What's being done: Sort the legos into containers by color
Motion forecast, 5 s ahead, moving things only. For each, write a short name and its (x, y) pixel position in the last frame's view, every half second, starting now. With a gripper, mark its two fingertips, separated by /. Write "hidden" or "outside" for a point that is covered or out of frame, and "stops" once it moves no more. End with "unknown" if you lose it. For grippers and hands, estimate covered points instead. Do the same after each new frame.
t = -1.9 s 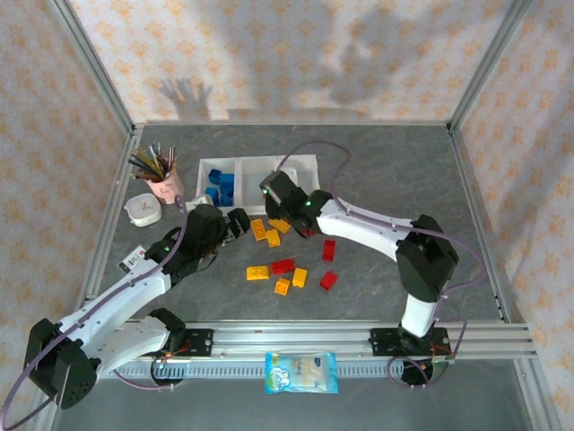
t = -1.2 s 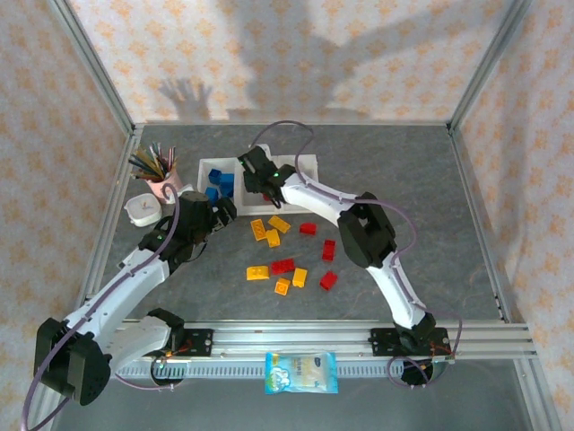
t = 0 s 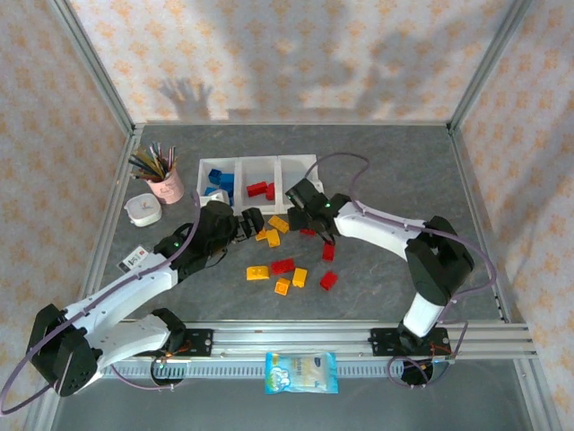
small red lego brick: (308, 229) hidden hidden hidden hidden hidden (254, 199) stops
robot's left gripper: (228, 225)/(257, 215) (235, 233)/(263, 222) (236, 232)/(263, 222) (234, 231)/(261, 220) (216, 223)/(244, 211) (194, 220)/(221, 205) (195, 221)/(223, 206) (199, 220)/(226, 206) (211, 233)/(238, 221) (208, 245)/(235, 232) (207, 246)/(234, 233)
robot's right gripper: (297, 218)/(322, 216) (296, 223)/(321, 224) (299, 225)/(319, 226) (302, 225)/(316, 226) (289, 207)/(303, 207) (252, 185)/(265, 183) (245, 188)/(263, 183) (257, 191)/(279, 185) (277, 241)/(302, 234) (270, 261)/(296, 253) (275, 268)/(299, 260)

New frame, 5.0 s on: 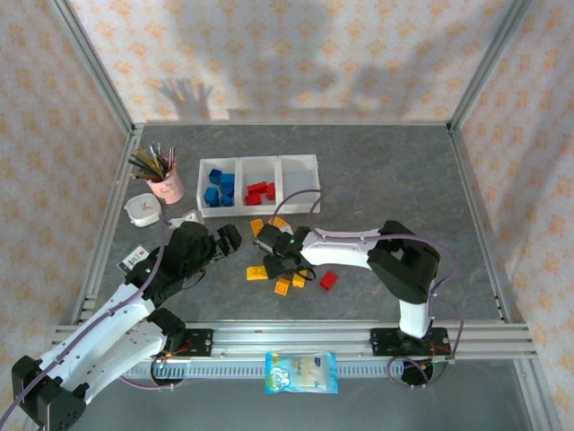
robot's left gripper: (207, 246)/(234, 233) (207, 246)/(234, 233) (202, 236)/(230, 222) (193, 219)/(220, 203) (192, 215)/(219, 199) (192, 214)/(219, 198) (198, 214)/(225, 200) (234, 229)/(261, 220) (258, 240)/(285, 234) stops
robot's right gripper: (275, 269)/(300, 261) (278, 266)/(296, 260) (274, 224)/(292, 220) (254, 179)/(272, 176) (249, 176)/(268, 172) (245, 176)/(267, 170) (260, 175)/(286, 170) (308, 215)/(336, 215) (323, 245)/(347, 247) (323, 251)/(340, 251) (327, 250)/(337, 250)

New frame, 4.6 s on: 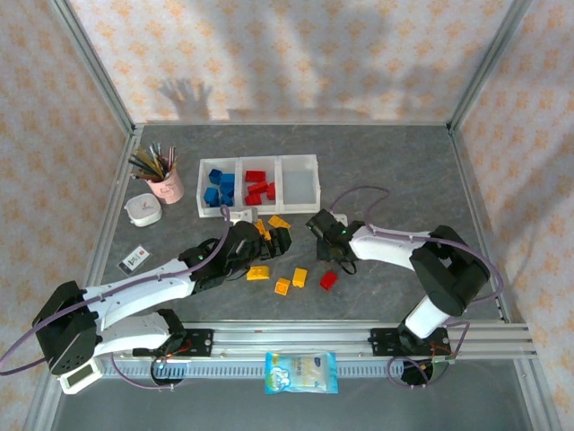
long red lego brick: (257, 189) (257, 189) (257, 189) hidden hidden hidden (265, 198) stops
robot's left gripper: (258, 240)/(286, 234) (257, 239)/(285, 233) (232, 229)/(259, 218) (203, 223)/(230, 207) (203, 223)/(230, 208) (210, 225)/(237, 211) (240, 232)/(268, 225) (250, 240)/(278, 235) (250, 241)/(278, 236) (250, 241)/(278, 236) (245, 239)/(274, 233)
robot's right gripper: (325, 251)/(340, 251) (325, 247)/(334, 247) (288, 204)/(297, 203) (256, 181)/(266, 179) (252, 179)/(267, 175) (264, 182)/(284, 178) (311, 231)/(337, 229) (322, 267)/(352, 270) (326, 278)/(348, 281) (332, 283)/(344, 284) (320, 258)/(330, 258)

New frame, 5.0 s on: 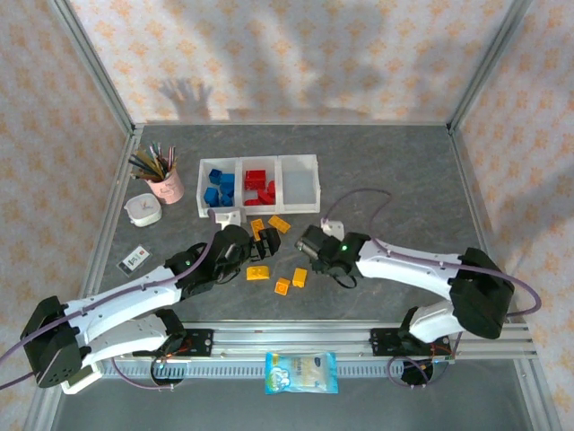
robot's left gripper: (246, 239)/(274, 233) (219, 227)/(247, 216) (201, 227)/(229, 212) (203, 228)/(231, 214) (211, 230)/(239, 218) (227, 242)/(254, 233) (224, 243)/(249, 232) (219, 244)/(245, 231) stops
robot's right gripper: (321, 259)/(331, 259) (277, 206)/(286, 205) (259, 176)/(269, 175) (253, 179)/(270, 175) (271, 185)/(294, 182) (282, 230)/(308, 227) (272, 241)/(294, 236) (264, 237)/(282, 231) (263, 240)/(280, 234) (265, 237)/(278, 233) (270, 234)/(280, 231)

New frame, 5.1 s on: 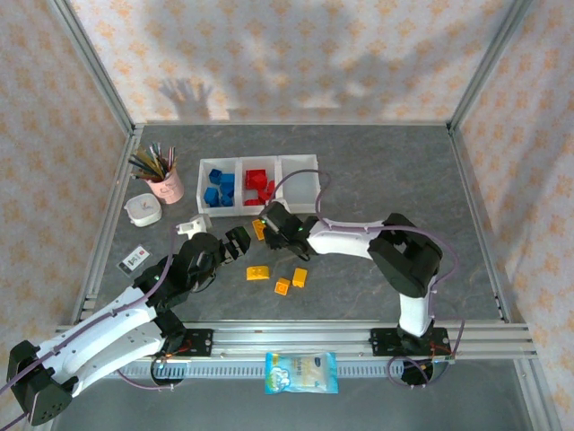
robot's left gripper: (217, 244)/(243, 232) (217, 245)/(244, 233) (223, 239)/(250, 227) (232, 223)/(260, 211) (234, 219)/(261, 207) (224, 221)/(250, 208) (210, 237)/(236, 223) (207, 240)/(233, 225) (207, 240)/(232, 226) (207, 239)/(233, 224) (217, 228)/(245, 215)
robot's right gripper: (271, 234)/(280, 231) (276, 236)/(285, 234) (289, 196)/(298, 195) (295, 173)/(303, 173) (289, 172)/(302, 171) (277, 202)/(294, 200) (257, 235)/(275, 229) (254, 235)/(270, 229) (258, 232)/(267, 229) (265, 235)/(274, 232) (288, 196)/(296, 195)

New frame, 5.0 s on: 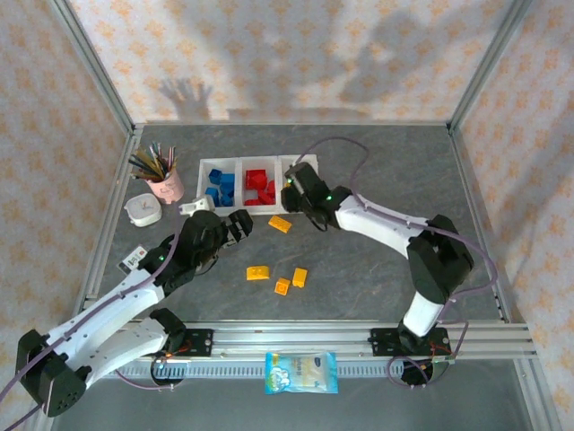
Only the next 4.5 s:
robot's left gripper: (217, 228)/(245, 215) (229, 217)/(257, 206) (230, 215)/(258, 204) (225, 218)/(251, 207) (217, 231)/(243, 218) (213, 232)/(238, 219) (212, 233)/(237, 219) (210, 233)/(236, 219) (208, 233)/(234, 218) (215, 233)/(241, 220)
robot's right gripper: (287, 196)/(296, 195) (287, 177)/(296, 177) (288, 175)/(303, 175) (285, 202)/(304, 200) (278, 220)/(300, 214) (270, 225)/(292, 218) (261, 236)/(277, 228) (263, 230)/(277, 225) (269, 229)/(277, 227) (277, 222)/(286, 220)

